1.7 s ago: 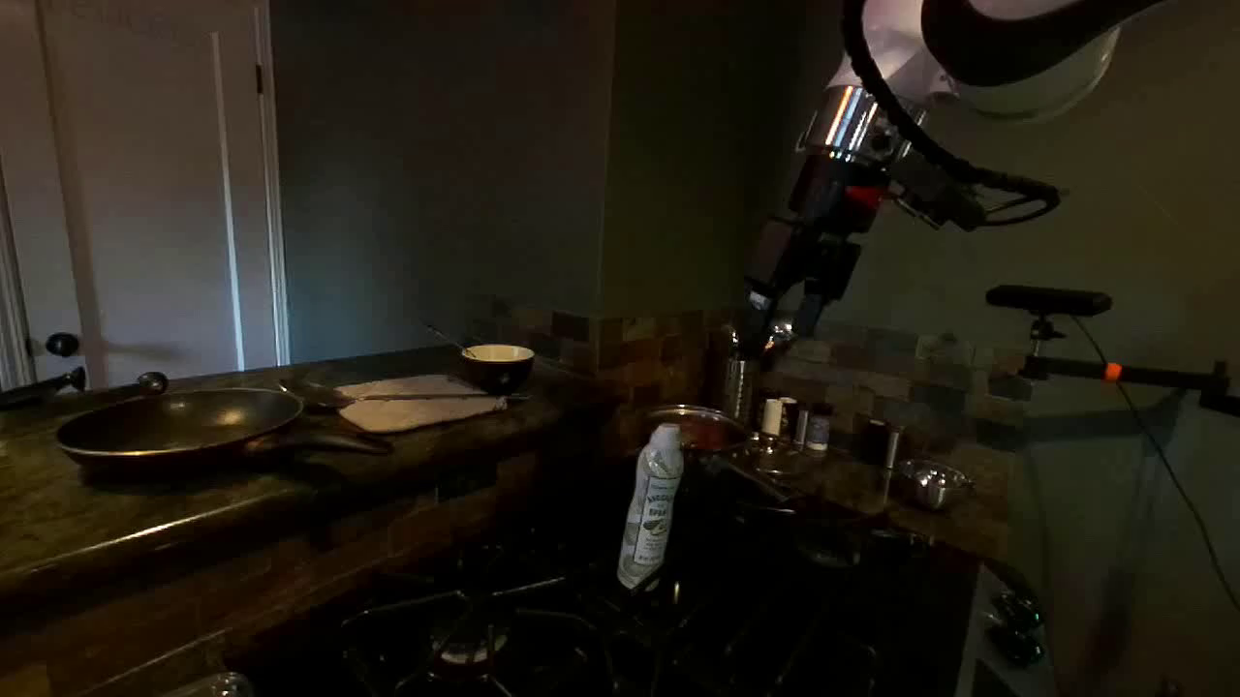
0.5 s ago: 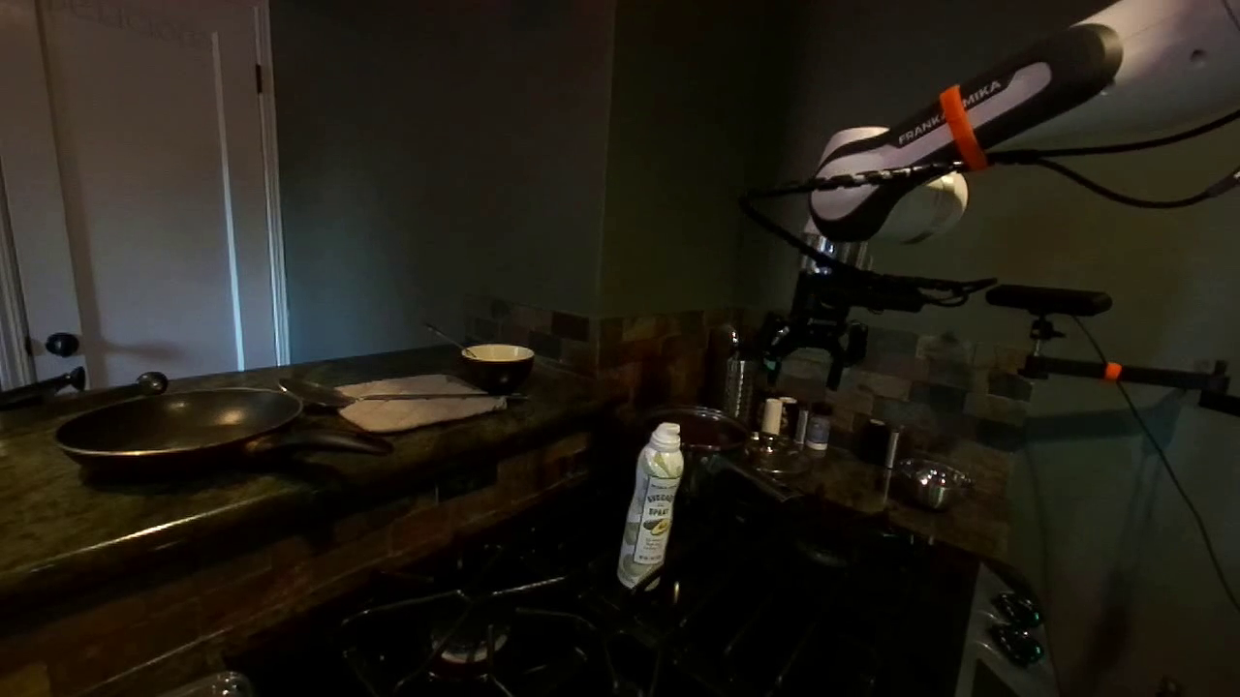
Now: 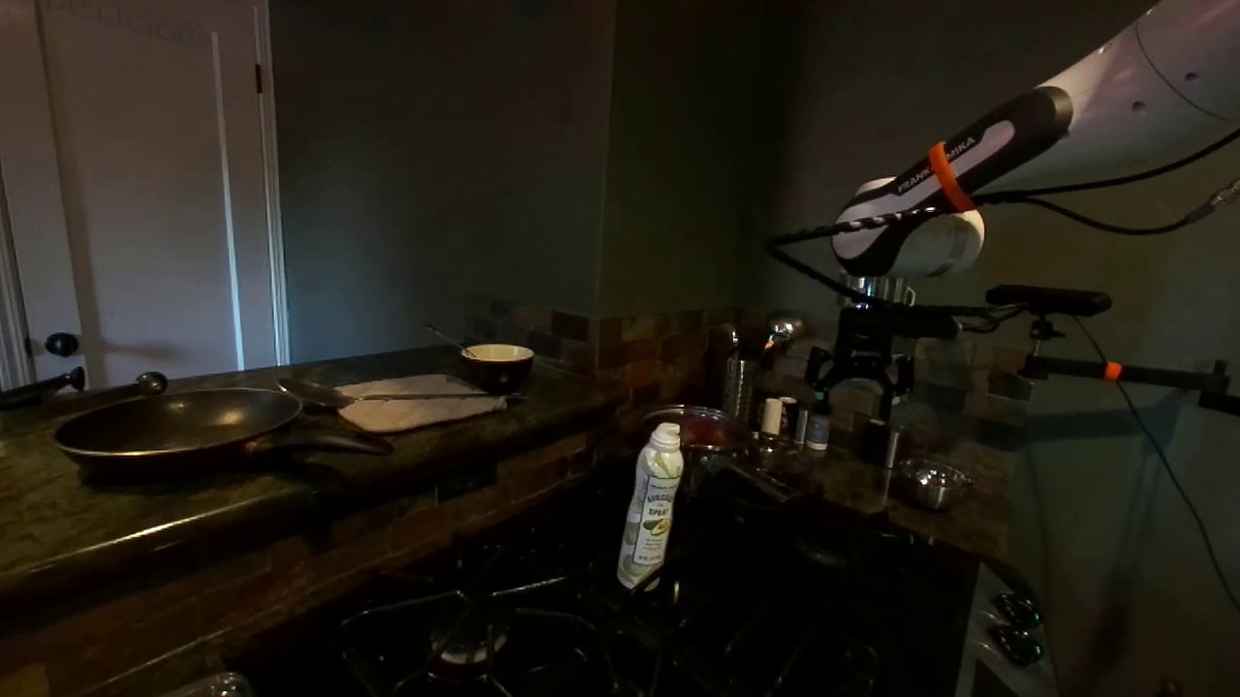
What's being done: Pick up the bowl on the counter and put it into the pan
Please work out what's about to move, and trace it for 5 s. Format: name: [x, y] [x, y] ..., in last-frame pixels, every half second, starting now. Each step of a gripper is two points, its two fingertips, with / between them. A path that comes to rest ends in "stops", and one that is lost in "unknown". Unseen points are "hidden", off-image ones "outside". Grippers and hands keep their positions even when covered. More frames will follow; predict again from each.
gripper: [883, 419]/[827, 417] [884, 424]/[827, 423] [900, 460]/[845, 461] [894, 457]/[842, 456] [893, 445]/[845, 449] [907, 461]/[862, 467] [908, 470]/[864, 476] [915, 465]/[868, 469] [933, 462]/[882, 463] [947, 471]/[894, 472] [919, 489]/[883, 490]

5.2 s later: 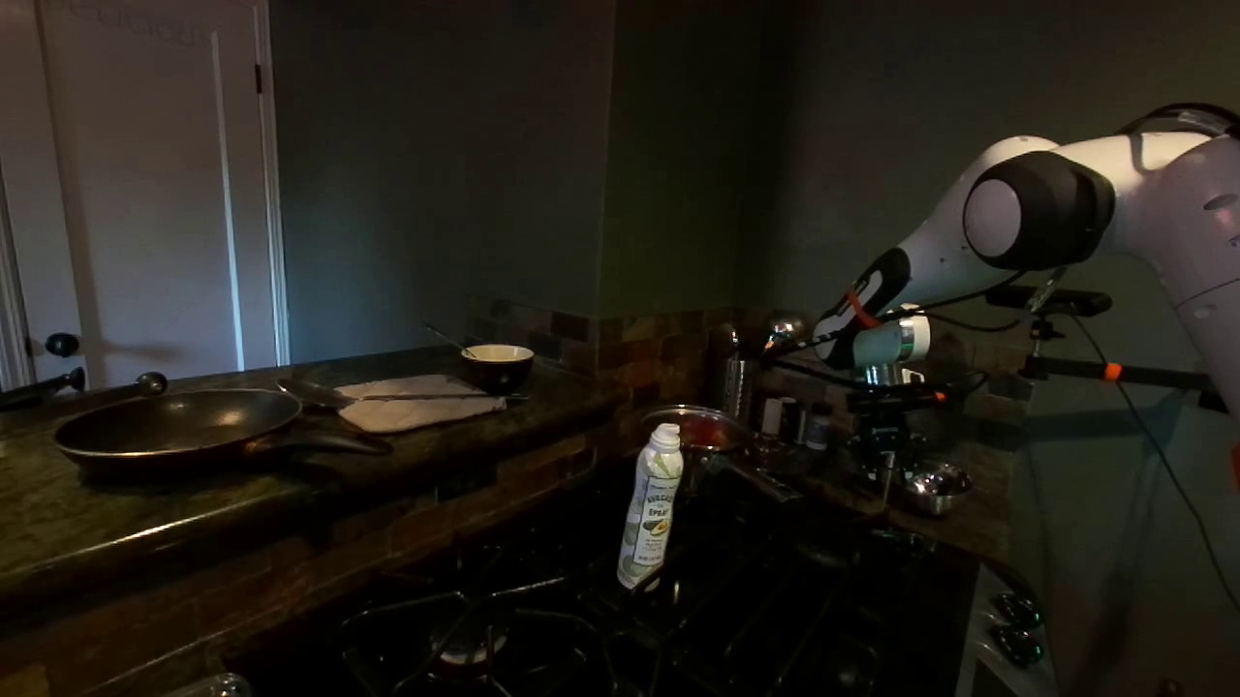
small stainless steel bowl: [936, 488] [930, 486] [935, 472] [957, 440] [950, 414] [936, 390] [922, 365] [891, 329] [866, 300] [783, 234] [647, 169]
gripper: [908, 492]/[884, 493] [896, 488]/[894, 488] [899, 469]/[897, 469] [928, 441]/[927, 441] [952, 427]/[951, 428] [959, 428]/[958, 429] [914, 391]/[913, 392] [884, 332]/[884, 333] [877, 323]/[878, 325] [804, 261]/[804, 263] [669, 187]/[670, 188]

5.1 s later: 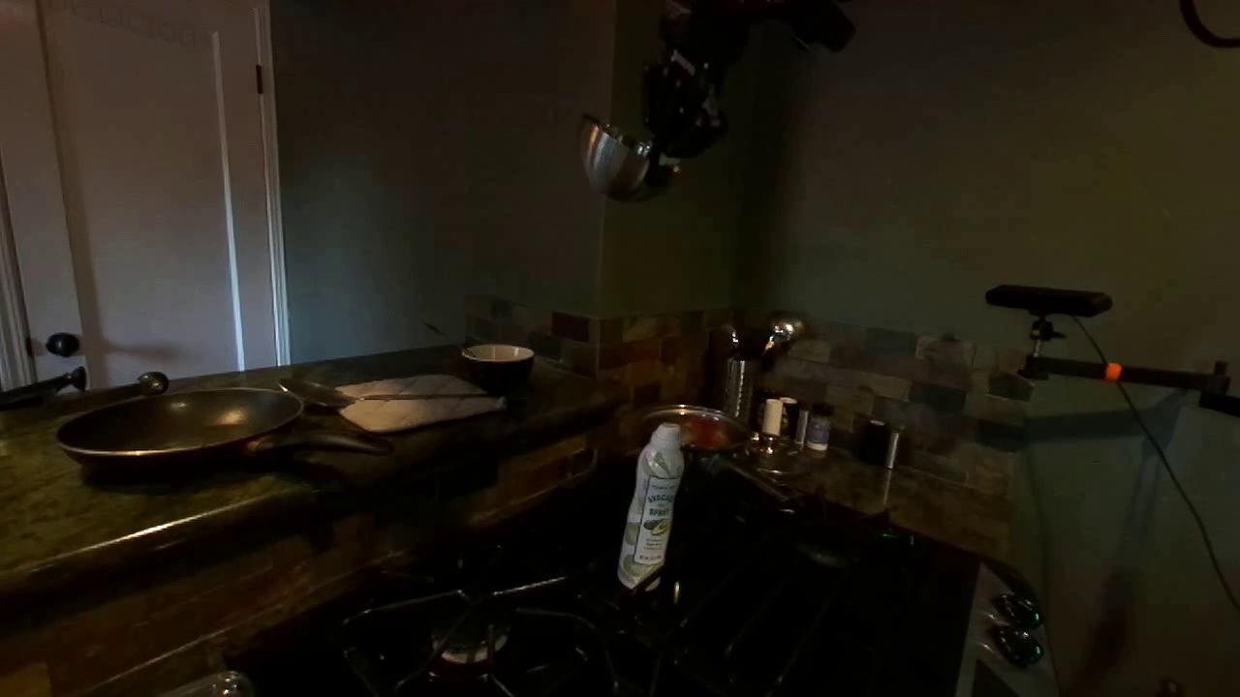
small stainless steel bowl: [628, 161] [600, 146] [522, 156] [440, 168] [354, 169] [375, 217] [389, 283] [385, 298] [378, 300] [360, 295] [342, 293]
gripper: [654, 180]/[654, 181] [629, 162]/[630, 164] [553, 183]/[555, 184] [515, 189]/[517, 190] [424, 171]/[428, 172] [445, 196]/[448, 197] [450, 274]/[453, 275] [444, 287]/[447, 288] [438, 288]/[440, 289] [425, 284]/[428, 284] [404, 283]/[406, 283]

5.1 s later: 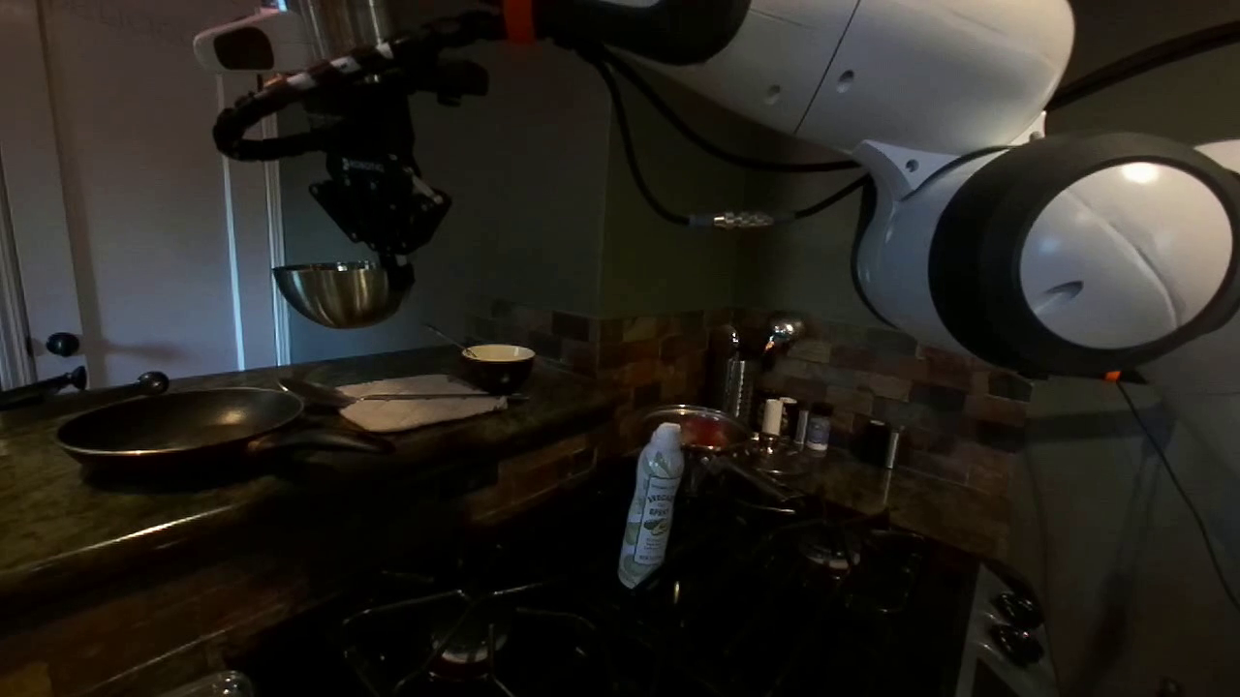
small stainless steel bowl: [339, 292] [341, 289] [314, 269] [308, 265] [256, 234] [201, 280] [230, 318] [222, 338] [207, 356] [195, 370] [192, 369]
gripper: [404, 283]/[406, 284] [405, 280]/[408, 281] [377, 266]/[380, 267] [376, 265]/[379, 266] [323, 241]/[326, 242] [276, 288]/[279, 289] [309, 327]/[312, 328] [290, 334]/[292, 335] [247, 372]/[250, 374] [245, 395]/[247, 396] [241, 408]/[242, 410]

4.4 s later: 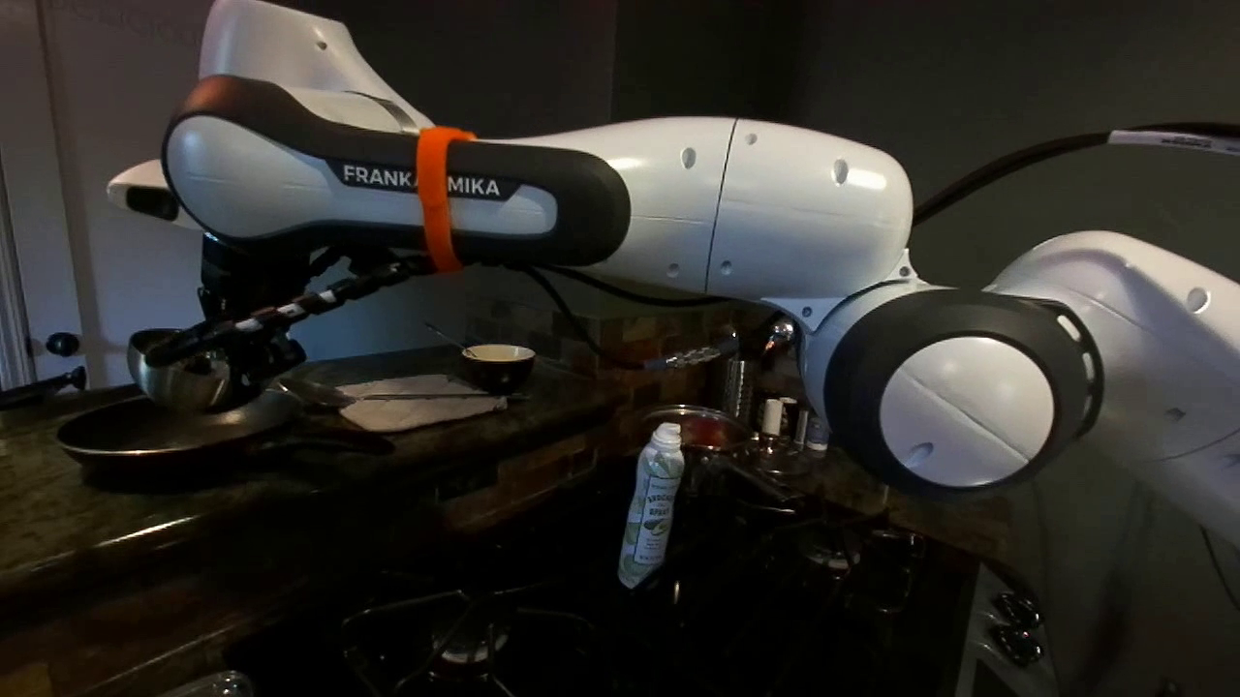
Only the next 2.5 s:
gripper: [247, 393]/[249, 394] [240, 407]/[241, 408] [236, 402]/[237, 404] [221, 407]/[222, 408] [223, 426]/[224, 428] [232, 425]/[233, 427]

